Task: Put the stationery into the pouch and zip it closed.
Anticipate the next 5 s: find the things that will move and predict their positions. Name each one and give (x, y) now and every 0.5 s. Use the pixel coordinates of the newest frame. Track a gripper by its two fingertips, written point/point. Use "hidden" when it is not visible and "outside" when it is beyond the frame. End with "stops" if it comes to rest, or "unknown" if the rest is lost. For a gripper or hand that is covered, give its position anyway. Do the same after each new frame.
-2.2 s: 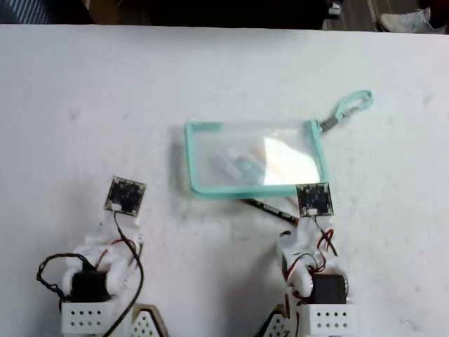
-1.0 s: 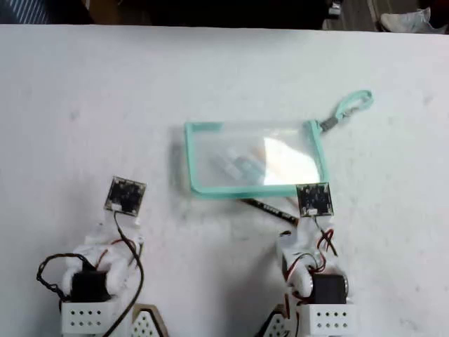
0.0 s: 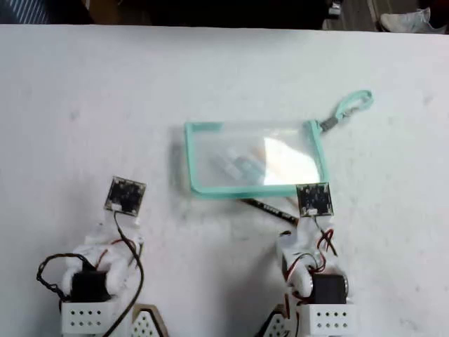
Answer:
left gripper: (123, 227)/(129, 229) (111, 200)/(115, 201) (103, 176)/(107, 177) (115, 162)/(119, 163) (129, 158)/(133, 160) (139, 170)/(143, 172) (146, 187)/(151, 189) (147, 186)/(157, 196) (148, 184)/(163, 203) stops
right gripper: (302, 234)/(307, 234) (301, 224)/(307, 224) (300, 216)/(306, 216) (300, 218)/(306, 217) (300, 219)/(306, 218) (302, 220)/(309, 219) (305, 220)/(313, 220) (307, 222)/(323, 220) (308, 224)/(333, 220) (309, 219)/(338, 213) (309, 204)/(342, 192)

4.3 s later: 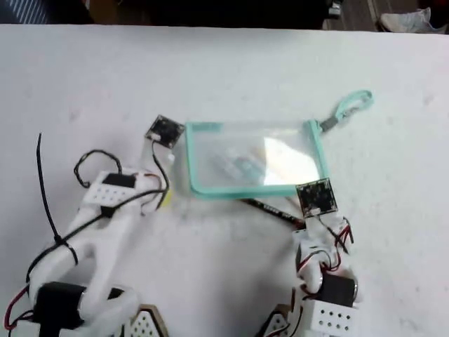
right gripper: (309, 225)/(337, 220) (309, 209)/(340, 199) (309, 194)/(343, 178) (298, 182)/(330, 168) (286, 180)/(315, 168) (324, 172)/(353, 177) (343, 176)/(369, 190) (334, 159)/(358, 170) (329, 124)/(349, 137) (327, 119)/(344, 130) (326, 119)/(338, 128)

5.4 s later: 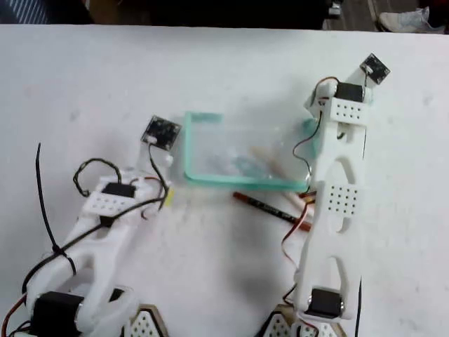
clear pouch with teal zipper: (251, 151) (246, 150) (241, 150) (236, 149) (246, 139) (247, 147) (240, 188) (228, 228) (229, 230) (230, 231) (208, 204)
left gripper: (149, 186)/(168, 204) (149, 186)/(168, 204) (149, 186)/(168, 204) (149, 186)/(168, 204) (135, 180)/(157, 198) (123, 170)/(149, 187) (133, 189)/(175, 217) (135, 197)/(177, 227) (141, 203)/(181, 237) (148, 209)/(185, 246) (151, 208)/(187, 246)
right gripper: (326, 119)/(335, 126) (320, 109)/(329, 115) (315, 99)/(322, 103) (310, 89)/(316, 92) (310, 51)/(318, 52) (274, 47)/(283, 47) (235, 105)/(246, 103) (194, 139)/(204, 133) (205, 138)/(216, 132) (217, 137)/(228, 132) (191, 102)/(202, 95)

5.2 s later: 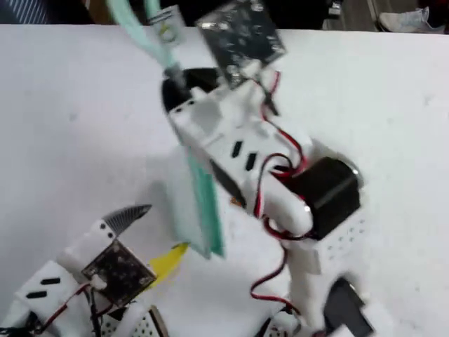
clear pouch with teal zipper: (193, 186) (193, 184) (213, 219) (227, 215) (214, 186) (203, 181) (195, 183) (210, 177) (206, 186) (189, 205) (192, 199)
left gripper: (152, 206)/(188, 244) (160, 178)/(198, 215) (159, 187)/(192, 216) (152, 197)/(182, 227) (167, 199)/(194, 231) (167, 190)/(196, 219) (162, 178)/(193, 205) (159, 180)/(193, 204) (156, 184)/(195, 219) (141, 198)/(191, 242) (147, 195)/(190, 233)
right gripper: (170, 78)/(181, 72) (138, 127)/(149, 119) (184, 194)/(194, 186) (209, 181)/(220, 174) (194, 111)/(205, 106) (185, 122)/(195, 116) (181, 157)/(190, 150) (212, 160)/(221, 154) (193, 189)/(202, 182) (176, 228)/(184, 219) (172, 216)/(181, 208)

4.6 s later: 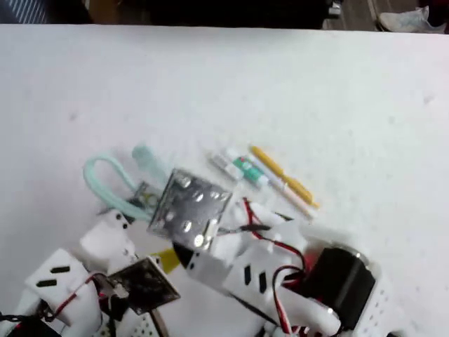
clear pouch with teal zipper: (186, 209) (193, 197) (201, 184) (206, 172) (200, 163) (199, 163) (202, 168) (200, 165) (199, 163) (197, 161) (195, 159)
left gripper: (138, 201)/(189, 247) (149, 193)/(190, 229) (161, 185)/(191, 211) (170, 176)/(190, 192) (167, 167)/(183, 173) (166, 169)/(185, 176) (168, 174)/(194, 190) (167, 174)/(192, 184) (167, 174)/(189, 182) (167, 175)/(187, 180) (167, 175)/(186, 180)
right gripper: (173, 236)/(182, 227) (172, 211)/(180, 203) (171, 187)/(179, 179) (173, 161)/(182, 154) (186, 136)/(195, 129) (180, 128)/(190, 122) (174, 137)/(184, 130) (179, 121)/(190, 114) (188, 103)/(199, 97) (198, 85)/(208, 80) (213, 70)/(223, 66)

